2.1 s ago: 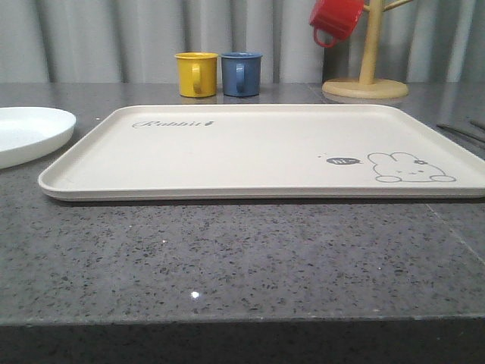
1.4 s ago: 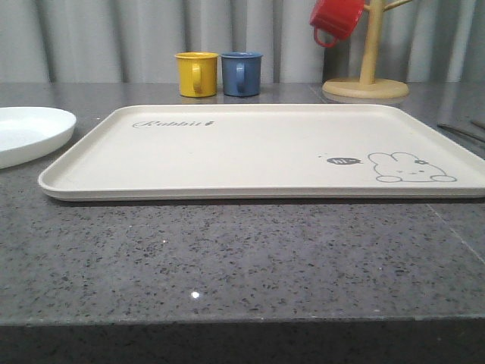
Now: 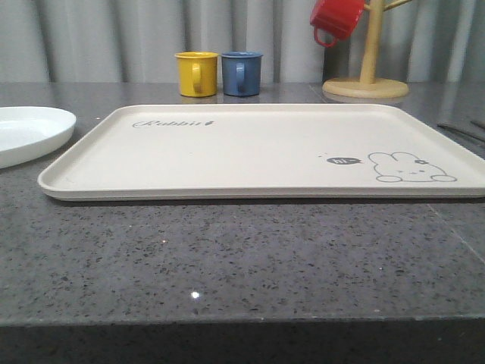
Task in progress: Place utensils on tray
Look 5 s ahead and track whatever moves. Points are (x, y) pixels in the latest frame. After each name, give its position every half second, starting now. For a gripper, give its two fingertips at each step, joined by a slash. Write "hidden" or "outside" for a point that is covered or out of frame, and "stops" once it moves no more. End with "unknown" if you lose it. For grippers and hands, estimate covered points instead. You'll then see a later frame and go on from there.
white plate: (4, 136) (4, 136) (4, 136) (15, 116) (63, 90) (180, 138) (182, 150) stops
left gripper: outside outside outside outside outside (123, 115)/(110, 122) (134, 88)/(103, 98) (95, 38)/(57, 29) (2, 44)/(0, 34) (4, 41)/(0, 32) (4, 40)/(0, 32)

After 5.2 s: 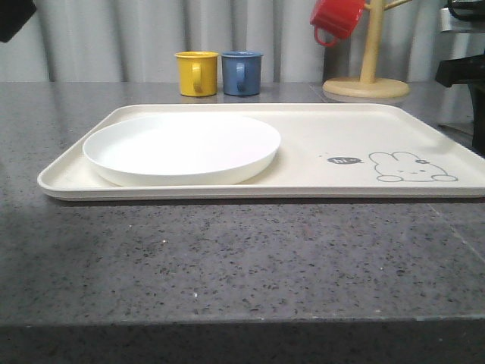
metal fork: (474, 137) (428, 114) (382, 91) (351, 114) (325, 147) stops
pair of metal chopsticks: hidden hidden (480, 125) (480, 125) (480, 125) (480, 125) (480, 125) (480, 125) (452, 119) (423, 112) (371, 144)
right gripper: (477, 150)/(483, 152) (420, 120)/(430, 123) (363, 90)/(376, 94) (332, 109)/(349, 112) (307, 139)/(328, 142) (413, 63)/(444, 61) outside outside outside (412, 115)/(425, 119) (370, 150)/(386, 153)

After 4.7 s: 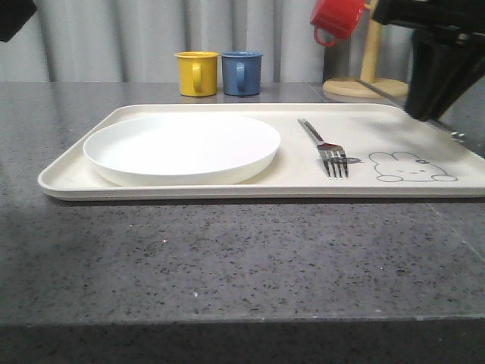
pair of metal chopsticks: (412, 110) (370, 145) stops
metal spoon: hidden hidden hidden hidden hidden hidden (424, 121) (421, 137) (419, 144) stops
right gripper: (412, 115)/(425, 119) (378, 139)/(397, 142) (391, 121)/(416, 124) outside outside outside (405, 116)/(418, 120) (405, 133)/(416, 136) (408, 80)/(427, 82) (411, 38)/(435, 39) outside

